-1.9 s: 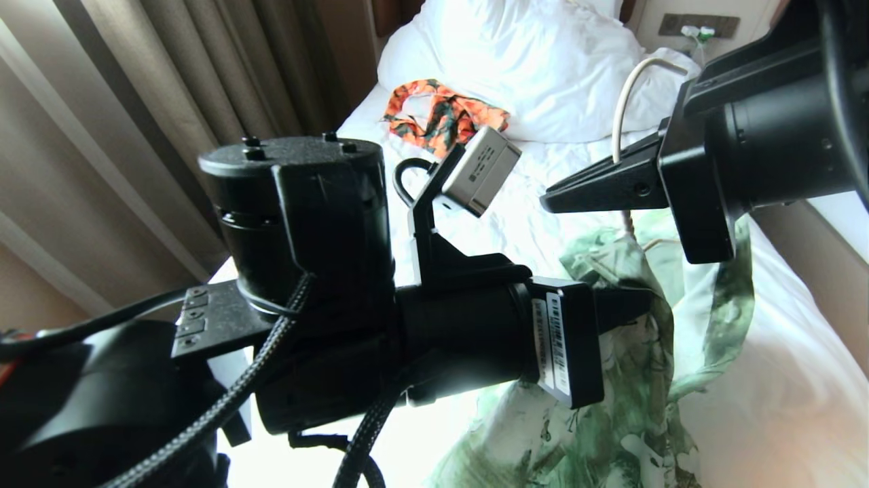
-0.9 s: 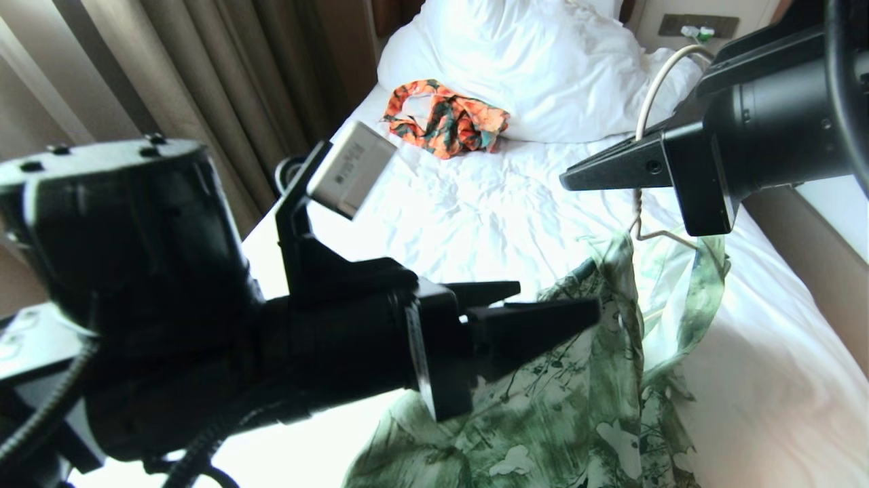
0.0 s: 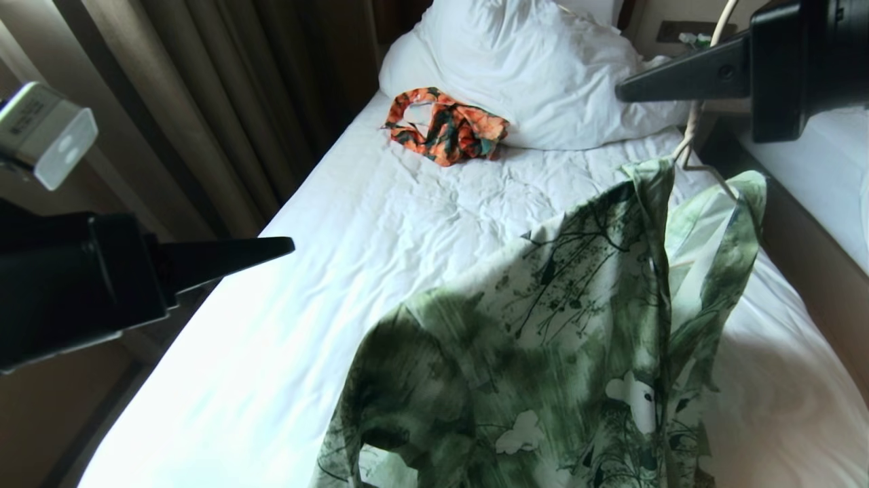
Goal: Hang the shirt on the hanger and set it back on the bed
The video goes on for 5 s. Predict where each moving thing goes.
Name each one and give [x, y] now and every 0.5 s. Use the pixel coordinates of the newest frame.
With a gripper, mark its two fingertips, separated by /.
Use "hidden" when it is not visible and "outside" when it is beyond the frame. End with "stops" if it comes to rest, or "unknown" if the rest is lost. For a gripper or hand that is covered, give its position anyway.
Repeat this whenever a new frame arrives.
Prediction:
green floral shirt: [557, 373] [584, 342] [585, 293] [591, 257] [609, 245] [614, 237] [603, 238] [609, 240] [611, 241] [611, 245] [600, 247]
cream wire hanger: [631, 217] [667, 186] [687, 139] [693, 115] [704, 105] [695, 98] [674, 98] [680, 98] [684, 100] stops
robot's left gripper: [287, 246]/[288, 246] [203, 265]/[203, 264] [114, 316]/[114, 316] [59, 331]/[59, 331] [88, 331]/[88, 331] [277, 311]/[283, 312] [411, 282]/[461, 285] [400, 261]/[465, 266] [381, 240]/[452, 251] [413, 236]/[431, 239] [392, 224]/[393, 224]
robot's right gripper: [613, 76]/[617, 74] [654, 36]/[659, 34] outside outside outside outside outside outside outside outside outside

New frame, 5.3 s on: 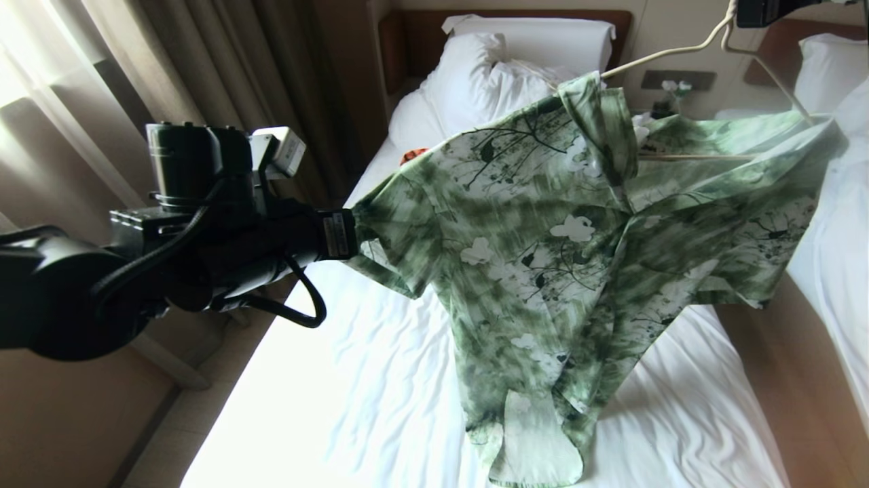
green floral shirt: [581, 247] [596, 245] [617, 238] [609, 195] [608, 167] [614, 164] [616, 166] [614, 195] [604, 232] [587, 253] [578, 271]
cream wire hanger: [690, 98] [696, 94] [705, 87] [714, 45] [723, 19] [728, 17] [731, 19] [711, 49] [674, 91] [637, 122] [606, 150]
robot's left gripper: [347, 223]/[348, 223] [333, 217]/[334, 217] [293, 221]/[334, 221] [216, 282]/[231, 281] [161, 321]/[163, 320] [136, 344]/[137, 344] [131, 352]/[133, 352] [121, 316]/[123, 316] [196, 265]/[197, 265] [399, 212]/[401, 212] [479, 216]/[481, 216]
robot's right gripper: outside outside outside outside outside outside outside outside outside outside [549, 33]/[554, 31]

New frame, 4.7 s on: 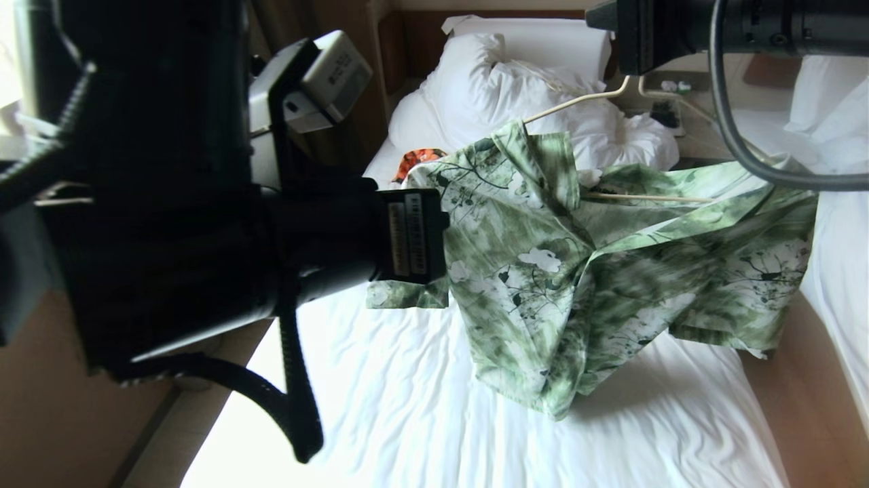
green floral shirt: [581, 260] [576, 277] [570, 278] [569, 279] [568, 279] [569, 277] [570, 275] [563, 273] [554, 273] [557, 279] [561, 275]
cream wire hanger: [625, 133] [597, 158] [594, 163] [595, 165] [598, 162] [602, 161] [603, 158] [600, 154] [596, 154] [594, 159] [598, 153]
robot's left gripper: [438, 218]/[440, 218] [491, 215]/[493, 215] [503, 209]/[548, 212] [500, 201]/[585, 204] [547, 200]/[612, 200] [579, 243]/[581, 243] [570, 233]/[572, 233] [533, 236]/[534, 236] [502, 217]/[504, 217] [508, 194]/[510, 194] [525, 174]/[527, 174]
robot's right gripper: [579, 2]/[585, 0] [544, 43]/[549, 40] [545, 51]/[550, 49] [548, 50]/[554, 48] [554, 45]/[559, 43] [559, 41]/[564, 40] [562, 35]/[568, 34] [567, 28]/[572, 27] [568, 25]/[574, 24] [557, 36]/[563, 34] [563, 33]/[568, 32]

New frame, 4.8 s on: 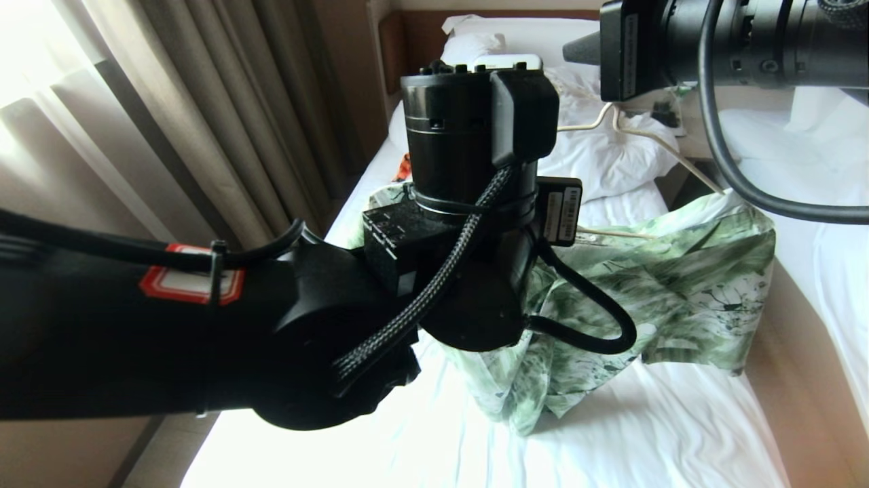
green floral shirt: [559, 282] [562, 266] [552, 225] [550, 190] [561, 174] [572, 165] [577, 164] [583, 165] [587, 181] [578, 208] [559, 225]
cream wire hanger: [592, 163] [606, 139] [615, 83] [625, 33] [639, 11] [652, 4] [660, 3] [665, 4] [656, 19] [626, 55] [595, 87]
robot's left gripper: [518, 178]/[520, 178] [532, 179]/[533, 179] [426, 254]/[428, 254] [230, 296]/[232, 296] [82, 374]/[84, 373] [8, 408]/[10, 407] outside outside [6, 382]/[8, 381] [101, 288]/[103, 288] [311, 219]/[313, 219]
robot's right gripper: [556, 36]/[562, 35] [577, 21]/[582, 20] outside outside outside outside outside outside outside outside outside

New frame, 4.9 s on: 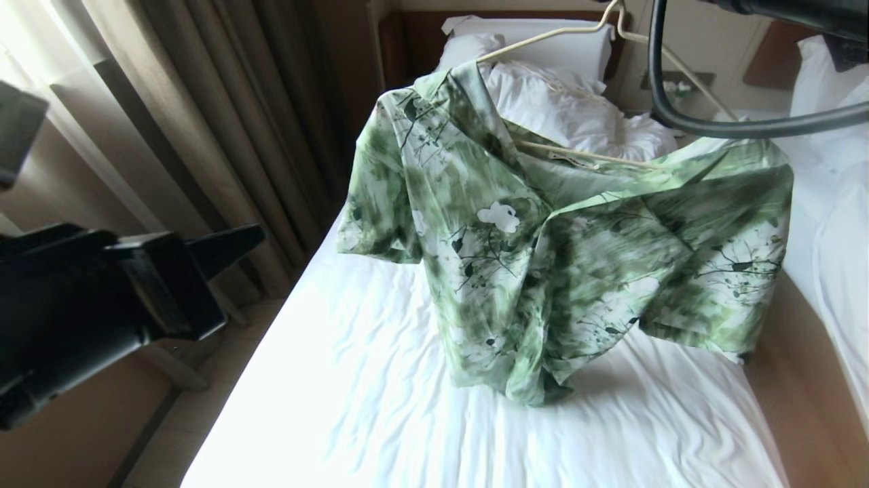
green floral shirt: [559, 224] [558, 228] [557, 233] [557, 236] [555, 237] [545, 238] [518, 230] [521, 222] [547, 273] [577, 338] [585, 371]
cream wire hanger: [595, 85] [596, 91] [597, 97] [596, 101] [594, 103] [587, 107] [563, 104] [546, 96] [528, 125] [509, 164] [527, 259]
robot's left gripper: [252, 233]/[254, 233] [451, 206]/[459, 205] [438, 151]/[496, 133] [435, 115]/[515, 81] [458, 103]/[503, 84] [454, 91]/[456, 91] [345, 87]/[346, 86] [295, 120]/[296, 119] [319, 185]/[326, 183] [301, 252]/[341, 245] [251, 304]/[252, 304]
robot's right gripper: outside outside outside outside outside outside outside outside outside [492, 58]/[497, 57] [481, 168]/[485, 167]

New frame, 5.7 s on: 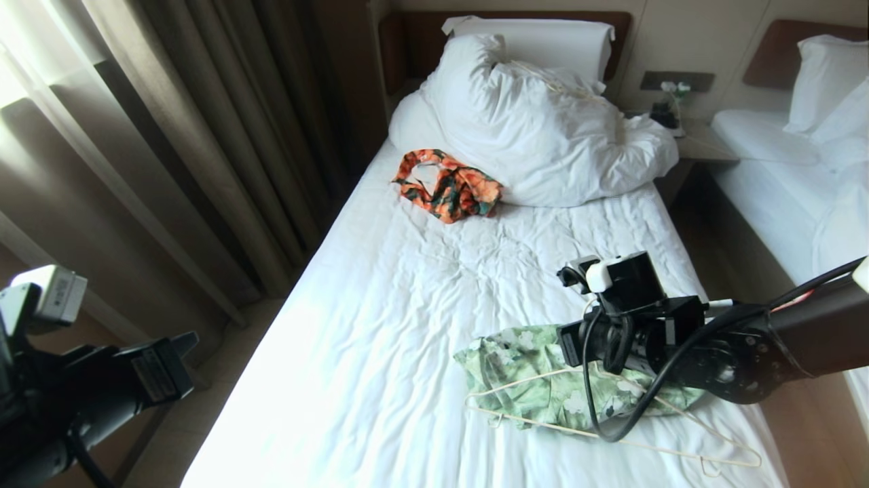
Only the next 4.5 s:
cream wire hanger: [608, 400] [577, 404] stops
robot's left gripper: [185, 340]/[187, 340] [155, 346]/[157, 345] [121, 366]/[122, 366] [1, 385]/[3, 385] outside outside outside outside stops
robot's right gripper: [560, 328]/[563, 327] [540, 344]/[554, 339] [562, 340]/[588, 330] [702, 282]/[703, 282] outside outside outside outside outside outside

